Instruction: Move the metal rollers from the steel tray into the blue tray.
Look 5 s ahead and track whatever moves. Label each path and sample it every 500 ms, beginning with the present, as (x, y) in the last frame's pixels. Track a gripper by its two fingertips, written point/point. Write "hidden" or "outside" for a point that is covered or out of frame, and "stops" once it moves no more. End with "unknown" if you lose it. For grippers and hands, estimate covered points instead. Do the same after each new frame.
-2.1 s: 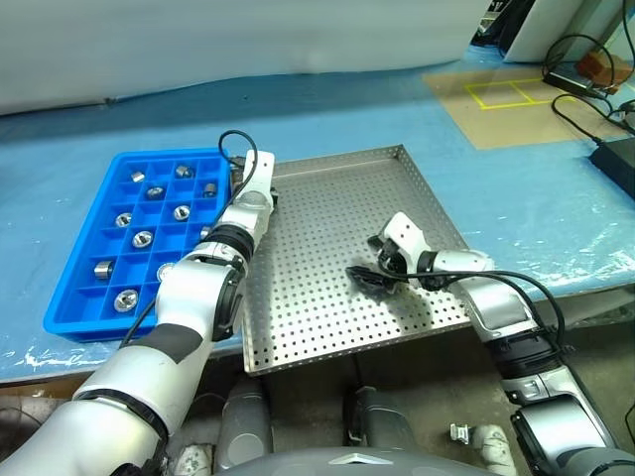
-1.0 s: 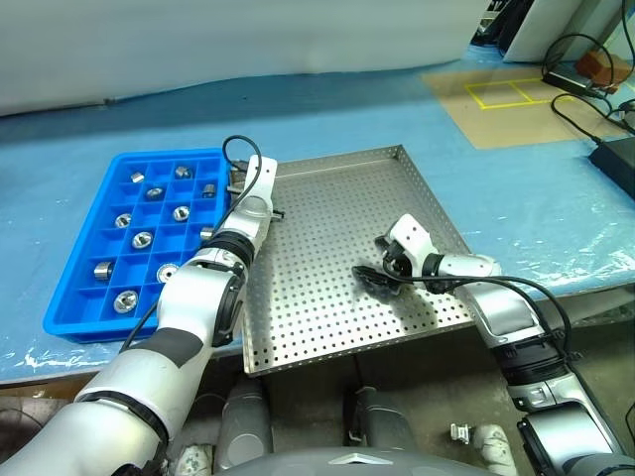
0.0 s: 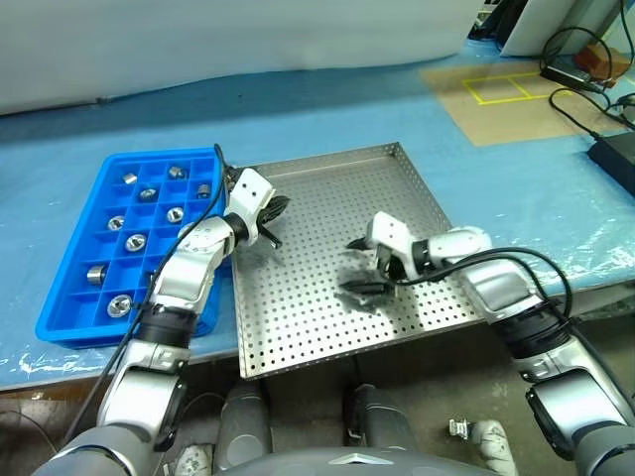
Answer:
perforated steel tray: (342, 259) (343, 259) (347, 263) (351, 272) (352, 274) (353, 273) (356, 273) (354, 273) (352, 272) (349, 271) (346, 269)
left gripper: (260, 184)/(290, 199) (264, 189)/(295, 206) (262, 189)/(293, 206) (262, 189)/(292, 204) (262, 185)/(291, 201) (257, 178)/(284, 191) (244, 168)/(266, 175) (247, 172)/(268, 178) (248, 177)/(270, 182) (243, 178)/(263, 182) (238, 178)/(257, 182)
right gripper: (345, 247)/(338, 286) (342, 309)/(347, 332) (363, 339)/(360, 349) (369, 358)/(368, 370) (367, 374)/(365, 385) (339, 288)/(337, 295) (342, 234)/(341, 239) (345, 219)/(345, 223) (350, 227)/(350, 231) (351, 231)/(351, 235) (353, 234)/(353, 239)

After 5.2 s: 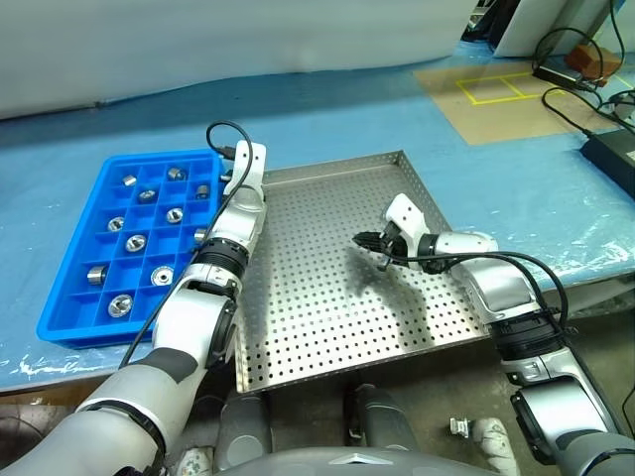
left gripper: (236, 178)/(254, 182) (241, 181)/(260, 186) (238, 182)/(257, 187) (227, 174)/(247, 179) (214, 172)/(235, 178) (235, 180)/(257, 186) (230, 182)/(259, 187) (222, 175)/(255, 180) (218, 179)/(249, 184) (234, 178)/(268, 185) (238, 172)/(276, 180)
right gripper: (353, 236)/(353, 241) (355, 237)/(355, 242) (359, 241)/(359, 246) (360, 244)/(360, 249) stops

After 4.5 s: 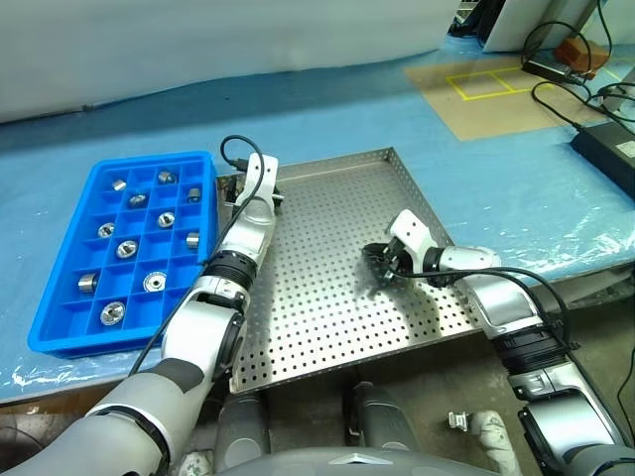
perforated steel tray: (336, 267) (336, 267) (336, 267) (336, 267) (336, 267) (336, 267) (336, 267) (336, 267) (336, 267) (343, 267) (351, 267)
metal roller: hidden hidden hidden hidden hidden hidden hidden hidden hidden (218, 174) (208, 215)
left gripper: (234, 178)/(268, 185) (238, 172)/(276, 180) (227, 175)/(263, 181) (219, 180)/(254, 185) (228, 182)/(262, 188) (222, 180)/(255, 186) (226, 183)/(248, 186) (228, 183)/(247, 186) (252, 172)/(271, 177) (219, 171)/(243, 180) (199, 210)/(222, 224)
right gripper: (362, 247)/(362, 252) (361, 247)/(361, 252) (361, 247)/(361, 252) (361, 247)/(361, 252) (361, 247)/(361, 252) (360, 248)/(360, 253) (361, 250)/(361, 254) (361, 250)/(361, 255) (357, 247)/(357, 252) (315, 224)/(315, 229) (294, 225)/(294, 230)

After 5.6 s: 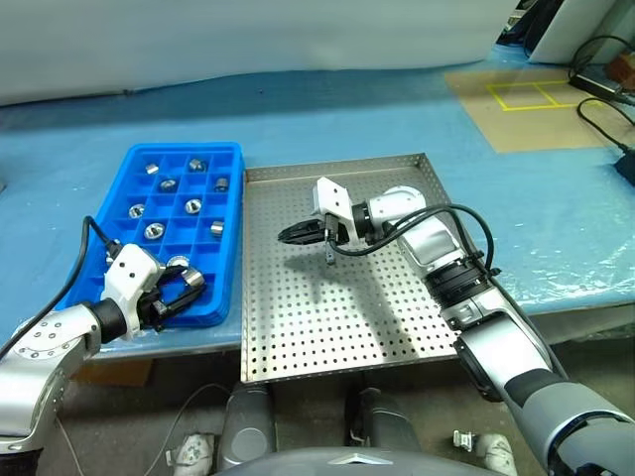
perforated steel tray: (361, 268) (364, 268) (366, 268) (348, 264) (337, 262) (339, 263) (340, 264) (337, 264) (351, 265) stops
metal roller: (193, 278) (202, 293) (204, 291) (189, 297) (185, 302) (184, 303) (185, 304) hidden (195, 296) stops
left gripper: (185, 269)/(204, 287) (200, 233)/(229, 260) (245, 180)/(278, 199) (283, 178)/(309, 202) (292, 193)/(315, 219) (288, 198)/(310, 224) (284, 204)/(309, 227) (270, 193)/(298, 212) (246, 187)/(277, 204) (239, 180)/(270, 196) (240, 169)/(273, 183)
right gripper: (278, 235)/(279, 240) (279, 230)/(280, 235) (288, 205)/(288, 209) (339, 219)/(340, 223) (382, 284)/(382, 290) (370, 278)/(370, 284) (354, 250)/(355, 256) (356, 204)/(357, 209) (319, 193)/(321, 198) (319, 181)/(320, 186) (320, 173)/(322, 178)

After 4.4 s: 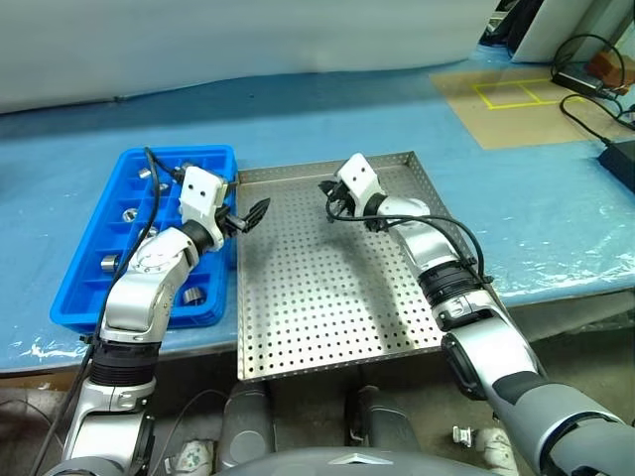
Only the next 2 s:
left gripper: (239, 182)/(270, 198) (238, 172)/(271, 184) (250, 161)/(282, 175) (259, 153)/(291, 168) (260, 156)/(292, 172)
right gripper: (319, 183)/(320, 188) (319, 174)/(320, 178) (327, 170)/(329, 175) (333, 168)/(335, 173) (332, 174)/(334, 178)

